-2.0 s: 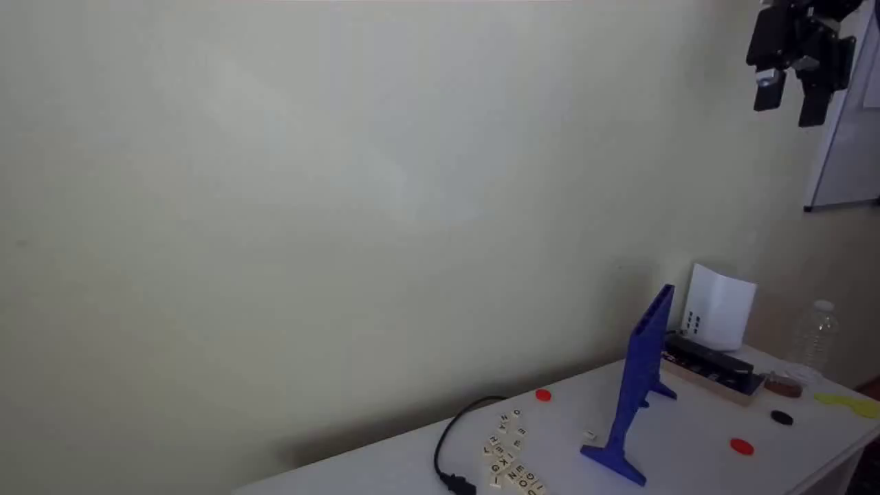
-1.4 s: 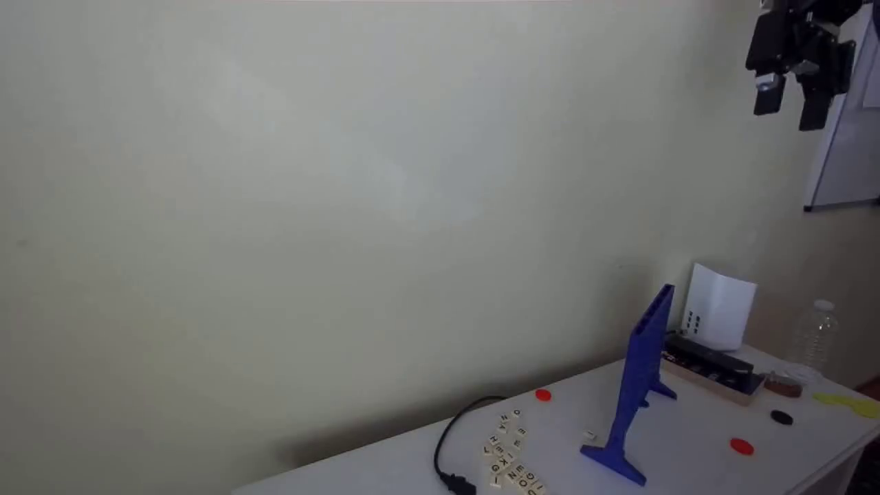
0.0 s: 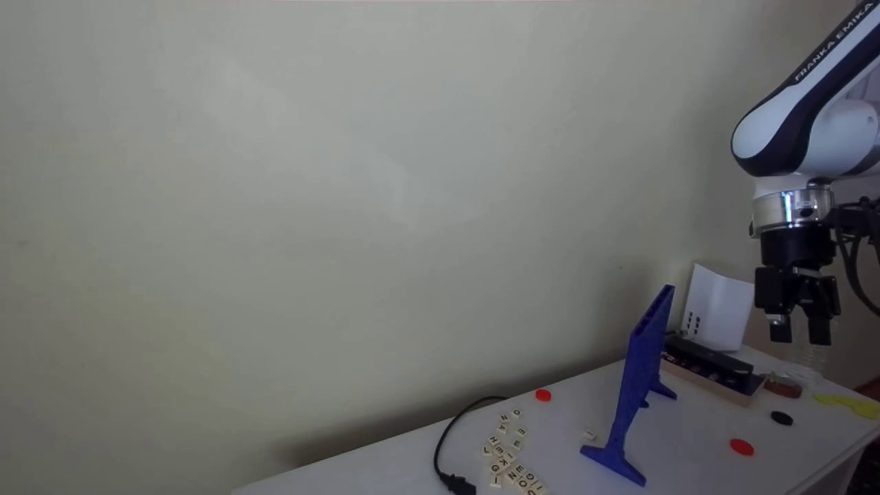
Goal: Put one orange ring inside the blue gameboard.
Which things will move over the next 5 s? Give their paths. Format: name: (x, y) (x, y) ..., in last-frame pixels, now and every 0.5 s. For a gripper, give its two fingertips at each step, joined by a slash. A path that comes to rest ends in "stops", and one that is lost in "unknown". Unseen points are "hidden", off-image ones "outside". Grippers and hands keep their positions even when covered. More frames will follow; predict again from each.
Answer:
gripper: (822, 343)/(785, 342) (820, 350)/(780, 348) (809, 383)/(767, 383) (794, 412)/(753, 413) (777, 424)/(738, 423) (775, 426)/(736, 425) (758, 435)/(719, 437) (761, 435)/(720, 440) (757, 437)/(724, 444) stops

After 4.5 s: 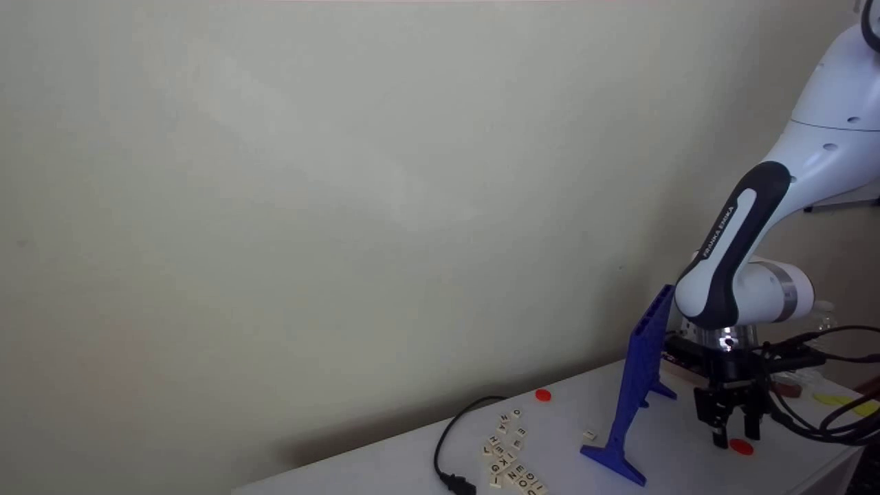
gripper: (753, 438)/(723, 446) (750, 438)/(724, 445) (750, 437)/(727, 447) (752, 439)/(730, 448) (759, 450)/(739, 460) (765, 454)/(740, 466) (763, 455)/(742, 465) (762, 454)/(742, 464) (757, 453)/(742, 460) (752, 449)/(737, 456) (749, 443)/(735, 451)

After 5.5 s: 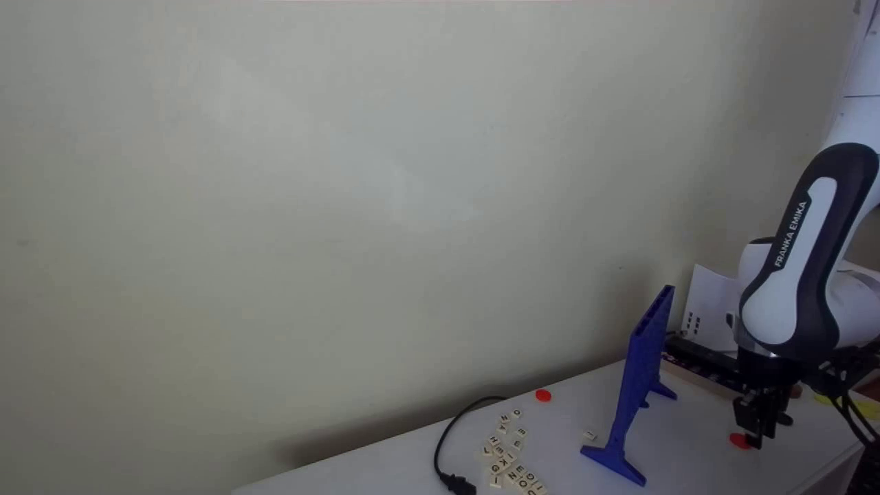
orange ring: (741, 441) (741, 441) (741, 441) (741, 441) (741, 441) (741, 441) (743, 439) (745, 437) (746, 437) (737, 427) (721, 410)
gripper: (765, 435)/(752, 445) (763, 415)/(741, 432) (753, 409)/(729, 427) (748, 419)/(727, 437) (746, 425)/(726, 443) (749, 430)/(730, 446) (747, 432)/(737, 441) (747, 432)/(739, 438) (749, 433)/(740, 440) (746, 422)/(738, 429) (720, 401)/(713, 408)

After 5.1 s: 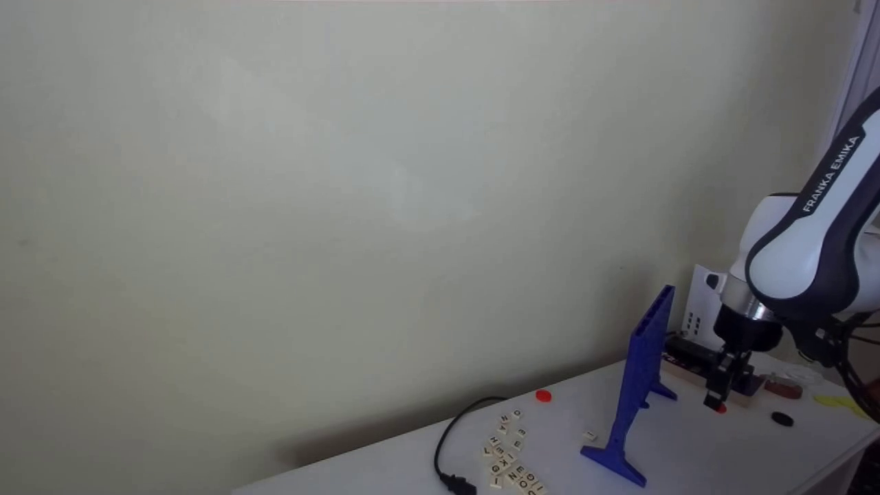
orange ring: (716, 406) (709, 394) (703, 376) (695, 359) (687, 344) (681, 332) (680, 323) (685, 319) (691, 315) (690, 309) (687, 304)
gripper: (716, 397)/(710, 405) (708, 385)/(702, 393) (702, 368)/(696, 375) (696, 349)/(690, 355) (686, 334)/(681, 341) (679, 322)/(675, 329) (678, 312)/(675, 319) (684, 309)/(681, 316) (691, 305)/(688, 312) (689, 297)/(686, 302) (685, 293)/(682, 298)

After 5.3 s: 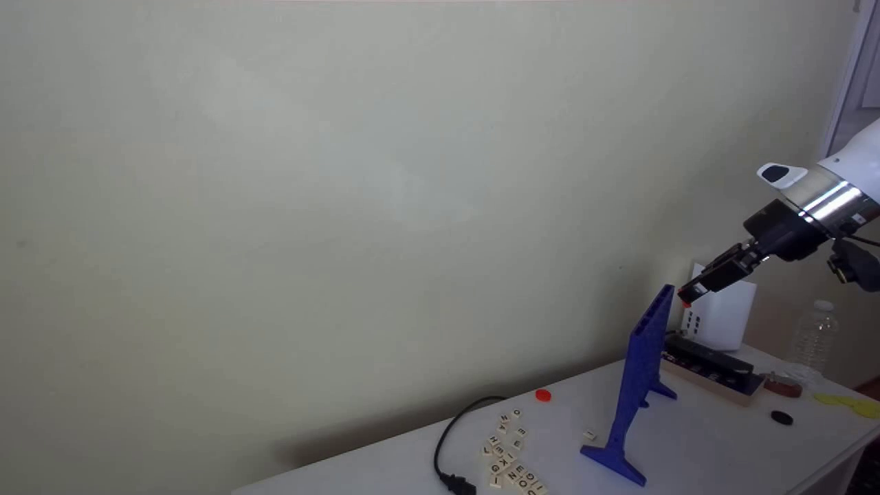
orange ring: (685, 300) (680, 301) (677, 300) (671, 300) (663, 297) (658, 300) (654, 303) (653, 305) (652, 305) (653, 307) hidden
gripper: (685, 293)/(682, 298) (678, 296)/(674, 299) (678, 296)/(674, 299) (671, 292)/(668, 295) (664, 291)/(660, 294) (658, 294)/(655, 296) (655, 296)/(651, 299) stops

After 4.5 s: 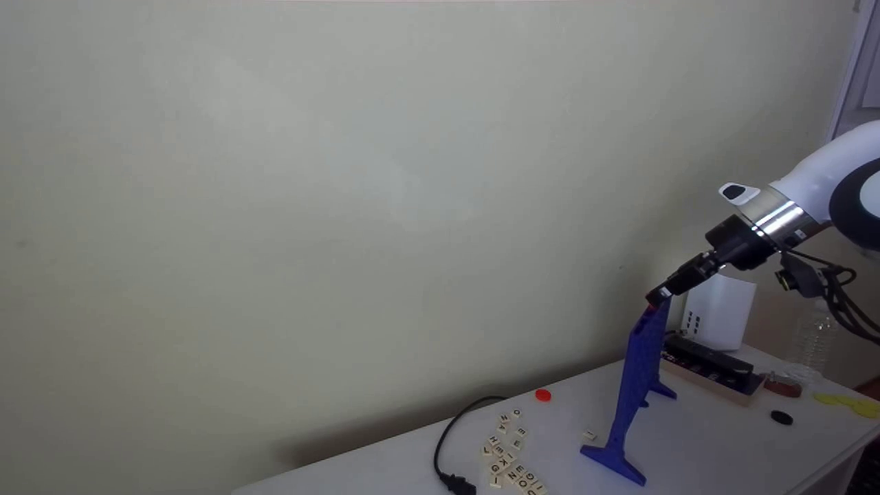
gripper: (653, 298)/(650, 302) (658, 299)/(653, 305) (665, 296)/(657, 306) (666, 272)/(657, 280) (696, 257)/(682, 263) (740, 266)/(725, 274) (773, 288)/(762, 297) (786, 303)/(775, 314) (793, 327)/(783, 339) (788, 338)/(778, 350) (788, 338)/(778, 350)

